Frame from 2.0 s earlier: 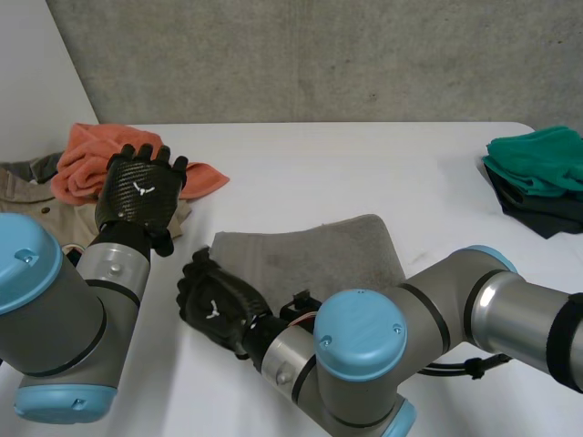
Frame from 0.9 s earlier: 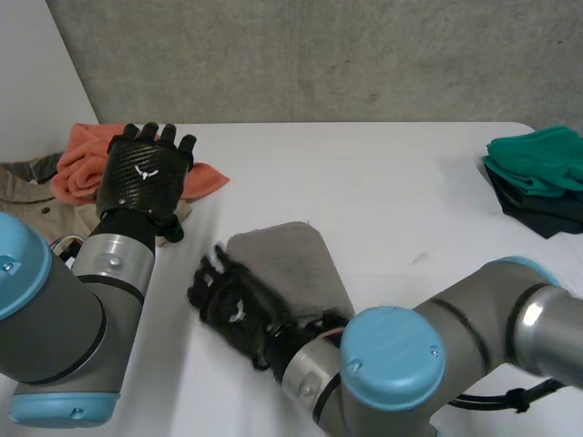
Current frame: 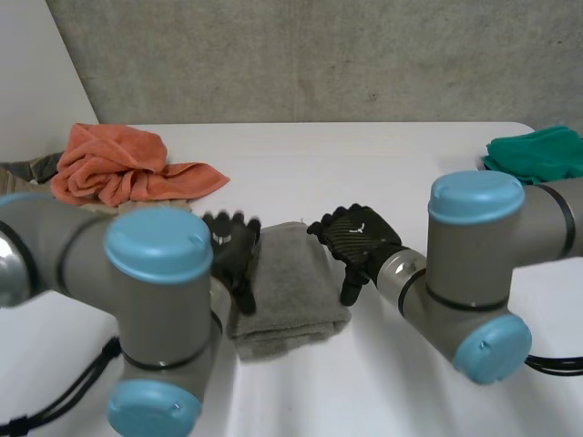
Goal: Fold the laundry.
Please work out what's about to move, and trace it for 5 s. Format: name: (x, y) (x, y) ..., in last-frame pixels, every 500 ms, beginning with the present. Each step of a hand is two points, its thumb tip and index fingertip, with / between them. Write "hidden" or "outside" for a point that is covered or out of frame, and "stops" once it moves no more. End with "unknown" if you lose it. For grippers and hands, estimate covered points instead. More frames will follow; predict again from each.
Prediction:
gray towel: (284, 290) (280, 290) (280, 270) (368, 227) (477, 179) (542, 151) stops
orange towel: (128, 168) (128, 168) (128, 168) (128, 168) (128, 168) (128, 168) (128, 168) (133, 166) (183, 177) (303, 248) (300, 260)
left robot hand: (249, 310)/(256, 221) (299, 258)/(352, 165) (293, 256)/(345, 162) (292, 246)/(343, 152) (291, 233)/(342, 139) (305, 229)/(361, 131) (248, 197)/(293, 96) (108, 144)/(118, 69) (180, 161)/(187, 119) (318, 267)/(339, 220) (276, 280)/(301, 215)
right robot hand: (346, 301)/(310, 229) (299, 346)/(263, 284) (294, 308)/(265, 260) (389, 256)/(369, 216) (509, 201)/(499, 168) outside outside (479, 202)/(451, 113) (471, 265)/(439, 186) (461, 266)/(436, 185) (386, 295)/(363, 220)

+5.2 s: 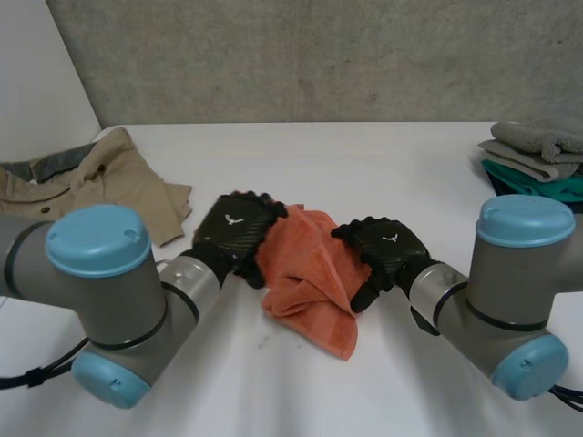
orange towel: (299, 265) (299, 265) (315, 155) (336, 169) (348, 250) (339, 258) (339, 255) (320, 224) (282, 182) (308, 185) (333, 178)
left robot hand: (259, 285)/(285, 213) (283, 265)/(314, 201) (259, 119)/(276, 73) (251, 173)/(268, 109) (258, 302)/(288, 217) (258, 259)/(301, 204) (259, 242)/(287, 206) (214, 165)/(238, 120) (175, 44)/(173, 14) (163, 76)/(166, 45) (153, 122)/(158, 89)
right robot hand: (356, 307)/(333, 234) (377, 320)/(355, 239) (390, 129)/(376, 85) (389, 144)/(375, 113) (384, 276)/(362, 238) (382, 293)/(359, 257) (394, 286)/(361, 208) (443, 268)/(422, 202) (396, 252)/(394, 218) (447, 177)/(433, 143) (473, 144)/(450, 109)

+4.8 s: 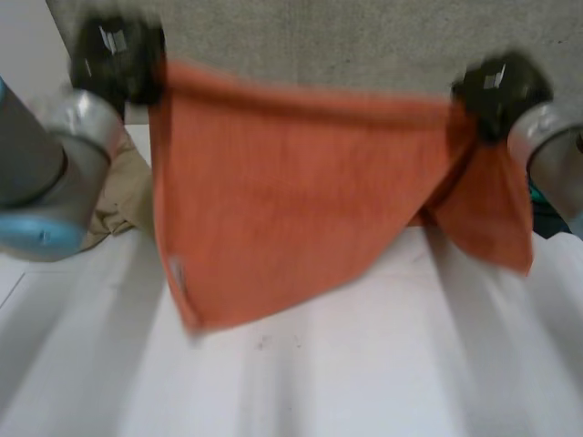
orange towel: (323, 187) (346, 164) (344, 218) (364, 233) (360, 229) (335, 194) (332, 250) (325, 74) (315, 195) (328, 278) (330, 241)
left robot hand: (157, 96)/(161, 64) (148, 161)/(154, 127) (155, 205)/(159, 168) (145, 193)/(148, 158) (135, 188)/(137, 151) (110, 157)/(110, 117) (93, 190)/(112, 149) (90, 62)/(95, 30) (114, 230)/(128, 195) (123, 299)/(153, 254) (159, 198)/(163, 178)
right robot hand: (478, 132)/(457, 98) (465, 162)/(440, 125) (451, 230)/(417, 159) (518, 292)/(487, 232) (510, 287)/(488, 250) (556, 200)/(539, 168) (578, 168)/(549, 141) (562, 53)/(556, 27) (515, 209)/(493, 177) (539, 278)/(508, 245) (479, 215)/(463, 188)

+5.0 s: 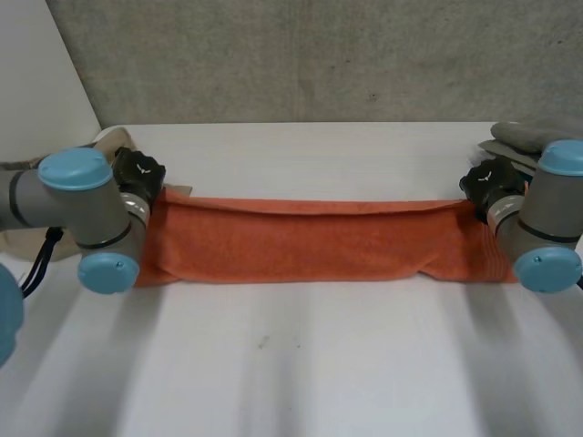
orange towel: (330, 241) (330, 240) (330, 240) (330, 239) (330, 239) (341, 241) (371, 255) (324, 251) (316, 257) (317, 255) (346, 269)
left robot hand: (159, 198)/(163, 178) (174, 192)/(188, 147) (182, 215)/(198, 175) (181, 220)/(201, 167) (178, 237)/(203, 166) (187, 245)/(212, 168) (170, 241)/(194, 156) (166, 245)/(192, 156) (195, 239)/(217, 157) (248, 243)/(261, 180) (210, 279)/(230, 188)
right robot hand: (479, 215)/(463, 188) (473, 208)/(451, 144) (460, 218)/(446, 183) (451, 221)/(436, 174) (486, 255)/(465, 200) (529, 260)/(511, 221) (507, 211)/(484, 176) (320, 241)/(279, 190) (350, 263)/(312, 197) (401, 285)/(383, 243) (433, 250)/(413, 217)

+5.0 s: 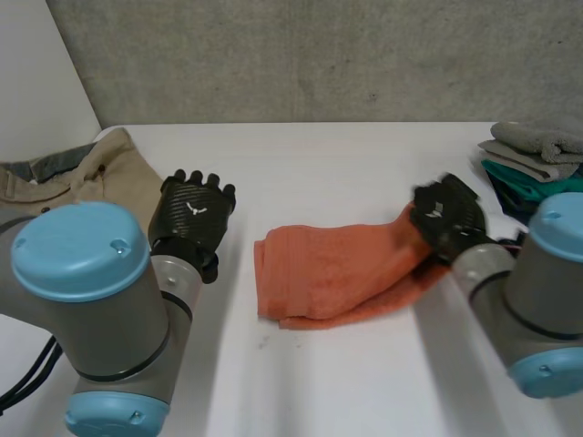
orange towel: (346, 269) (314, 271) (312, 272) (310, 272) (309, 269) (307, 263) (306, 258) (306, 255) (308, 238) (348, 174) (515, 131)
left robot hand: (210, 279)/(230, 188) (199, 251)/(215, 159) (243, 245)/(274, 153) (287, 238)/(333, 146) (302, 238)/(354, 145) (298, 241)/(349, 150) (293, 244)/(344, 154) (293, 246)/(344, 157) (292, 243)/(343, 154) (289, 233)/(339, 141) (287, 225)/(339, 129)
right robot hand: (433, 250)/(413, 217) (288, 300)/(237, 229) (314, 312)/(267, 237) (339, 324)/(298, 245) (350, 324)/(311, 247) (350, 316)/(314, 245) (350, 307)/(317, 244) (352, 304)/(321, 244) (346, 270)/(320, 221) (349, 204)/(328, 164) outside

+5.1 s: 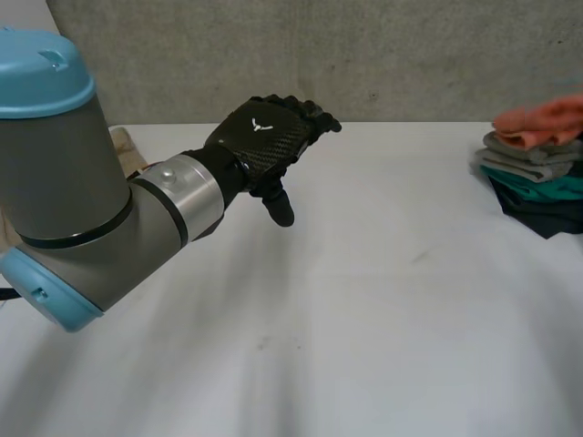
orange towel: (548, 122) (547, 136) stops
khaki shorts: (84, 198) (84, 198) (85, 197) (104, 202) (191, 229) (278, 257) (319, 274) (291, 276) (264, 278) (209, 254) (199, 269)
left robot hand: (287, 223)/(339, 127) (293, 229)/(347, 132) (177, 216)/(212, 139) (90, 212)/(108, 149) (141, 237)/(162, 163) (192, 261)/(216, 177) (220, 256)/(244, 172) (213, 208)/(233, 140) (206, 159)/(221, 107) (218, 166)/(236, 105) (143, 229)/(158, 144)
right robot hand: outside outside outside (435, 257)/(399, 179) (441, 265)/(408, 185) (447, 273)/(417, 190) (428, 292)/(402, 215) (375, 328)/(349, 268) (321, 363)/(296, 320) (246, 389)/(198, 295) (346, 333)/(298, 261)

